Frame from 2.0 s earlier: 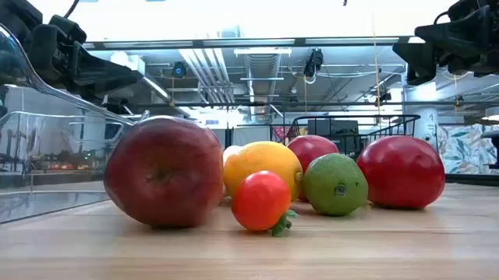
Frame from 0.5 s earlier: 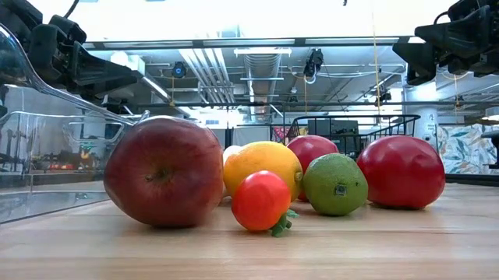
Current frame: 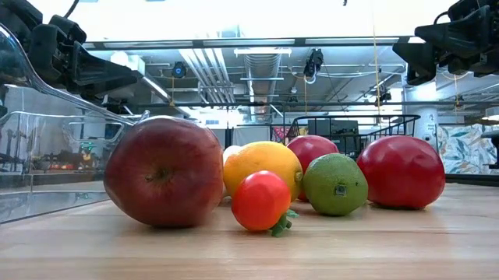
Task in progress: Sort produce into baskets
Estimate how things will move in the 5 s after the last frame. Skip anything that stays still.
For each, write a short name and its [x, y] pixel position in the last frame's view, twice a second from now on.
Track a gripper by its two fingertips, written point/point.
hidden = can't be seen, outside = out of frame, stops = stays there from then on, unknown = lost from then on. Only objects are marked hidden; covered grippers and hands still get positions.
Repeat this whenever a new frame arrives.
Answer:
robot's left gripper: [136, 81]/[131, 74] [136, 81]/[131, 74] [137, 89]/[136, 76] [136, 92]/[137, 78] [144, 50]/[141, 32] [171, 66]/[173, 53] [197, 88]/[204, 77] [217, 111]/[220, 106] [226, 126]/[222, 126] [234, 113]/[231, 111] [238, 108]/[235, 106]
robot's right gripper: [414, 42]/[394, 55] [414, 42]/[394, 55] [412, 39]/[393, 55] [403, 31]/[389, 53] [408, 12]/[391, 38] [385, 37]/[383, 56] [372, 36]/[372, 54] stops

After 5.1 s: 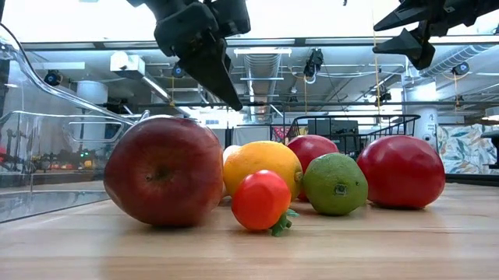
robot's left gripper: [238, 108]/[236, 106] [239, 109]/[239, 110] [238, 117]/[236, 118] [242, 135]/[238, 138] [237, 150]/[230, 154] [234, 160]/[224, 165] [237, 160]/[228, 165] [237, 161]/[227, 165] [232, 169]/[222, 174] [236, 171]/[227, 176] [230, 178]/[221, 184]

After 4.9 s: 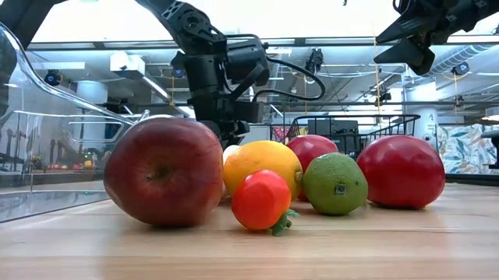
orange chili pepper: hidden hidden hidden hidden [321, 55] [327, 79] [327, 86] [324, 92] hidden hidden hidden
robot's left gripper: [230, 177]/[221, 183] [231, 178]/[226, 182] [231, 163]/[228, 165] [263, 93]/[263, 93] [326, 41]/[330, 38] [330, 68]/[335, 66] [327, 76]/[333, 75] [324, 83]/[329, 82] [324, 97]/[332, 96] [322, 97]/[334, 94] [307, 44]/[316, 38]
robot's right gripper: [375, 48]/[374, 64] [375, 48]/[374, 64] [375, 48]/[374, 64] [373, 31]/[370, 48] [379, 12]/[373, 32] outside/[374, 5] outside outside outside outside outside

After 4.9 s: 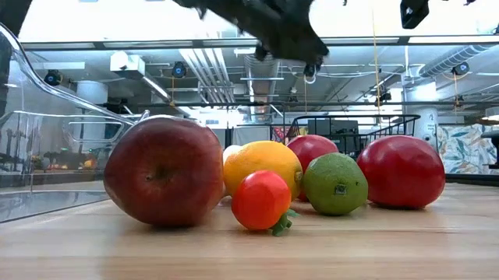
robot's left gripper: [314, 54]/[324, 49] [260, 18]/[264, 8] [193, 30]/[188, 24] [174, 33]/[166, 25] [172, 21]/[170, 9] [176, 28]/[178, 17] [182, 24]/[183, 9] [193, 4]/outside outside outside outside
robot's right gripper: outside outside/[358, 2] outside/[346, 5] [343, 0]/[343, 22] [371, 26]/[360, 47] [383, 32]/[353, 50] [367, 88]/[338, 99] [379, 81]/[326, 98] [423, 117]/[355, 132] [381, 114]/[334, 118] [362, 165]/[323, 149]

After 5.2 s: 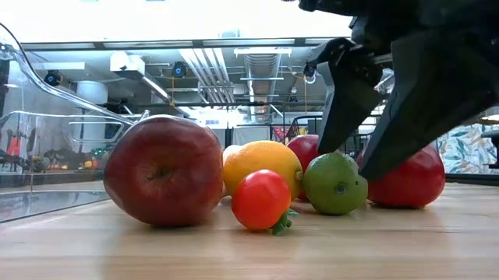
green lime: [335, 184] [339, 181] [332, 135] [313, 23] [289, 6] [263, 14] [258, 33] [253, 53] [227, 69] [200, 86] [201, 115]
robot's left gripper: outside outside outside outside [154, 21]/[155, 13] [131, 23]/[128, 21] [132, 7]/outside [144, 12]/outside [136, 16]/[135, 5] [130, 16]/[128, 4] [124, 16]/[121, 5]
robot's right gripper: [360, 182]/[322, 161] [356, 207]/[322, 181] [349, 154]/[323, 146] outside/[303, 3] outside [254, 9]/[260, 23] [252, 29]/[257, 39] [249, 44]/[257, 55] [219, 55]/[227, 63] [195, 85]/[203, 89] [199, 120]/[208, 123]

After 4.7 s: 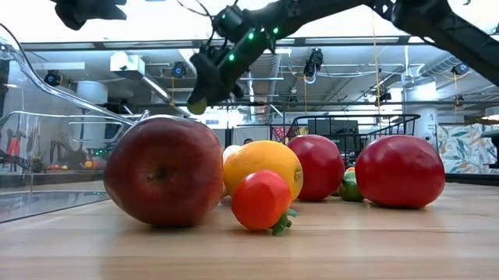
green lime: [197, 104] [203, 123] [207, 133] hidden hidden hidden hidden [208, 89] [220, 40] [215, 38] [211, 36]
robot's left gripper: [127, 15]/[125, 3] [124, 17]/[122, 6] [125, 19]/[124, 8] [125, 19]/[124, 9] [125, 19]/[124, 9] [125, 19]/[124, 9] [125, 22]/[124, 13] [125, 24]/[124, 15] [125, 27]/[124, 18] [125, 28]/[124, 19] [134, 20]/[132, 8]
robot's right gripper: [194, 103]/[202, 106] [198, 120]/[208, 124] [202, 131]/[211, 134] [201, 130]/[210, 133] [201, 130]/[210, 133] [201, 130]/[210, 133] [201, 130]/[210, 133] [207, 74]/[211, 81] [221, 32]/[224, 42] [220, 37]/[223, 46] [209, 26]/[206, 41]

